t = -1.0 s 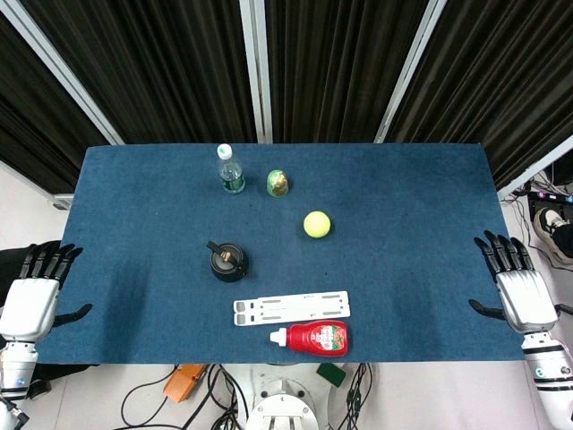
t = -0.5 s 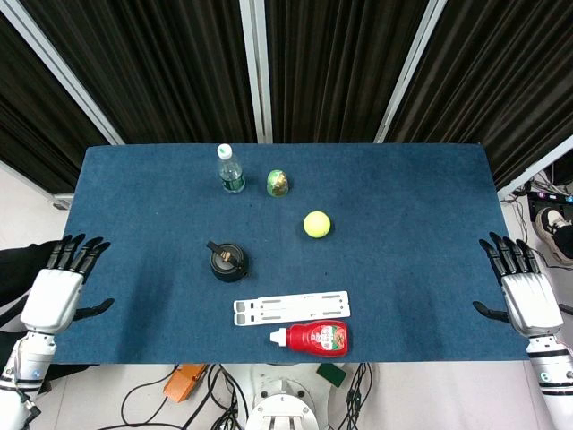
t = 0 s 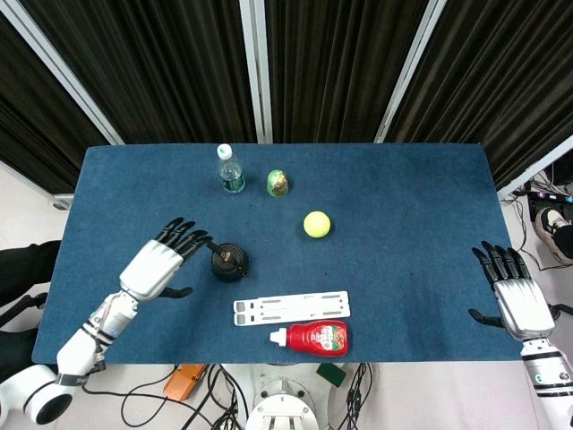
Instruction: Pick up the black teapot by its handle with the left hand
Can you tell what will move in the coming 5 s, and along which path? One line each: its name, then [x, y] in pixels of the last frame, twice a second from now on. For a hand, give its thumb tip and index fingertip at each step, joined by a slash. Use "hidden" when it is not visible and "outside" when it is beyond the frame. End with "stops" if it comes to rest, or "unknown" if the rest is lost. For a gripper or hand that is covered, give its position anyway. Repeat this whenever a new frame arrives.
black teapot: [228, 262] [228, 262] [228, 262] [228, 262] [228, 262] [227, 263] [221, 266] [211, 260] [201, 255] [195, 253] [191, 251]
left robot hand: [192, 290]/[212, 238] [218, 279]/[238, 241] [220, 281]/[240, 251] [221, 283]/[239, 257] [222, 288]/[233, 262] [227, 288]/[232, 264] [242, 274]/[229, 261] [236, 257]/[218, 252] [223, 252]/[206, 246] [217, 247]/[200, 243] [210, 246]/[197, 241]
right robot hand: [468, 311]/[473, 248] [474, 312]/[480, 250] [472, 309]/[477, 247] [473, 310]/[479, 248] [475, 311]/[482, 249] [478, 310]/[486, 248] stops

